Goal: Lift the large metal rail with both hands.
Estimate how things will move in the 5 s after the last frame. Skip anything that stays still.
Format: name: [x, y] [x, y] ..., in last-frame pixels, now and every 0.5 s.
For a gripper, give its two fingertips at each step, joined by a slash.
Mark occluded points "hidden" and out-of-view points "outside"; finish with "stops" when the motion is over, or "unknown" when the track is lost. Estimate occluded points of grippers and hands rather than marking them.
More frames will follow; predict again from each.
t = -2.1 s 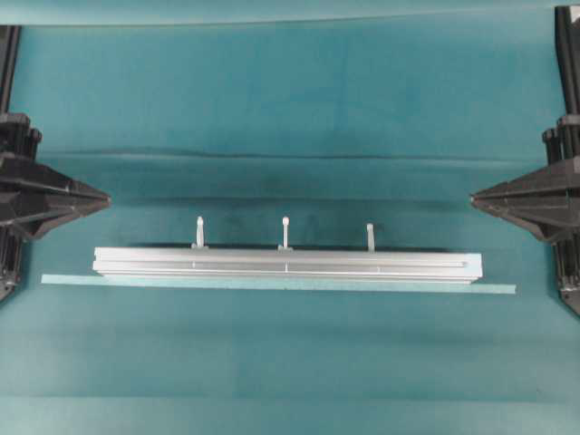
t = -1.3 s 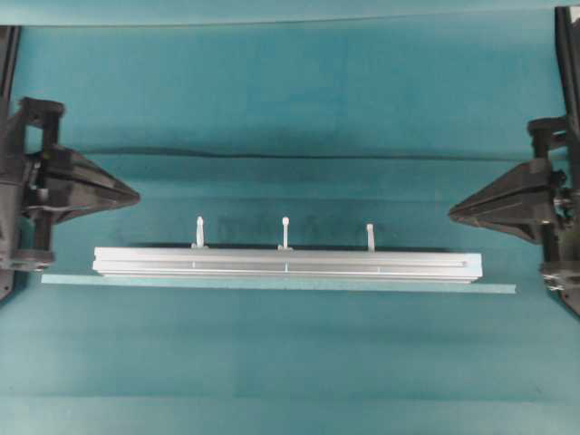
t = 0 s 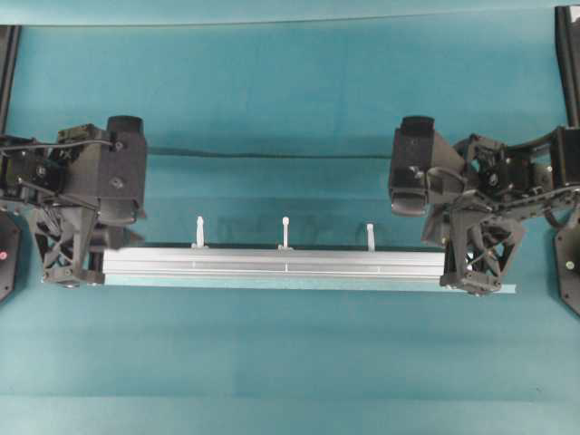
large metal rail: [287, 265] [287, 265] [287, 265] [287, 265] [287, 265] [287, 265] [287, 265] [287, 265] [288, 258] [286, 246] [283, 229]
left gripper: [147, 215]/[145, 240] [154, 222]/[153, 266] [161, 226]/[158, 276] [174, 231]/[172, 282] [176, 236]/[174, 285] [179, 244]/[177, 279] [180, 250]/[180, 276] [180, 250]/[180, 276] [177, 242]/[175, 271] [163, 225]/[161, 258] [140, 200]/[137, 238]
right gripper: [421, 237]/[421, 241] [415, 235]/[413, 279] [412, 236]/[411, 286] [410, 239]/[409, 290] [403, 243]/[402, 291] [403, 249]/[402, 284] [403, 253]/[402, 280] [403, 253]/[402, 280] [409, 245]/[408, 275] [422, 232]/[420, 265] [439, 215]/[436, 254]

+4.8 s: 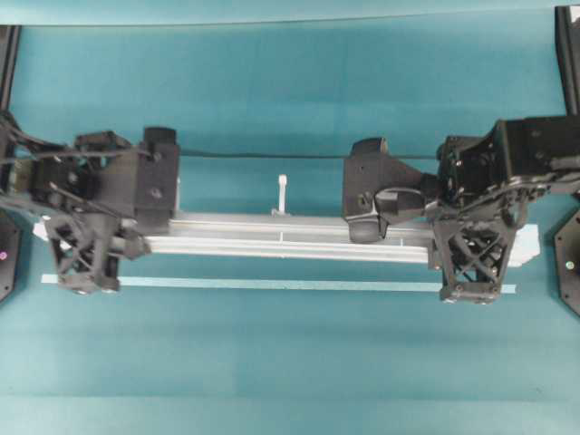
large metal rail: [285, 237] [280, 216] [289, 198] [294, 194] [298, 199] [298, 220] [298, 240] [296, 251] [288, 259] [286, 262] [285, 264]
left gripper: [151, 213]/[149, 248] [124, 180]/[119, 222] [113, 157]/[109, 212] [116, 155]/[113, 211] [126, 164]/[123, 215] [148, 193]/[145, 232] [171, 220]/[169, 252] [180, 232]/[178, 262] [181, 243]/[179, 271] [181, 246]/[179, 274] [181, 248]/[179, 275]
right gripper: [430, 223]/[429, 259] [451, 202]/[447, 246] [483, 181]/[479, 232] [491, 173]/[488, 228] [488, 177]/[486, 230] [463, 203]/[461, 244] [438, 226]/[436, 260] [427, 236]/[425, 269] [410, 247]/[408, 276] [405, 251]/[403, 278] [402, 253]/[400, 280]

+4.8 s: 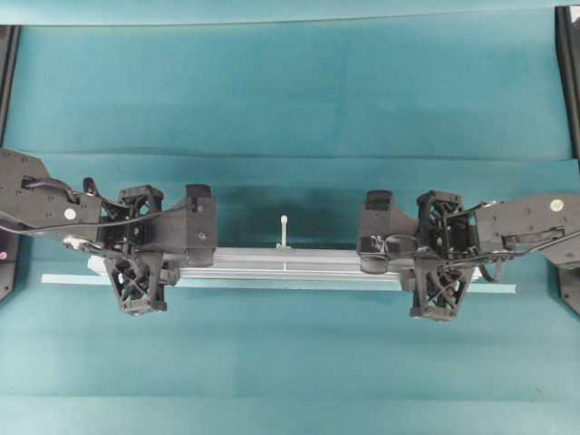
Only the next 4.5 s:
left gripper: [180, 248]/[179, 275] [182, 248]/[180, 275] [183, 248]/[182, 275] [184, 248]/[183, 275] [183, 248]/[182, 275] [179, 242]/[178, 279] [174, 234]/[172, 282] [168, 226]/[166, 282] [151, 213]/[150, 266] [117, 193]/[110, 251]
right gripper: [402, 253]/[401, 280] [402, 252]/[400, 280] [402, 252]/[400, 279] [403, 252]/[401, 279] [403, 252]/[401, 279] [402, 247]/[400, 283] [402, 240]/[399, 287] [401, 231]/[398, 287] [405, 214]/[400, 269] [424, 203]/[425, 263]

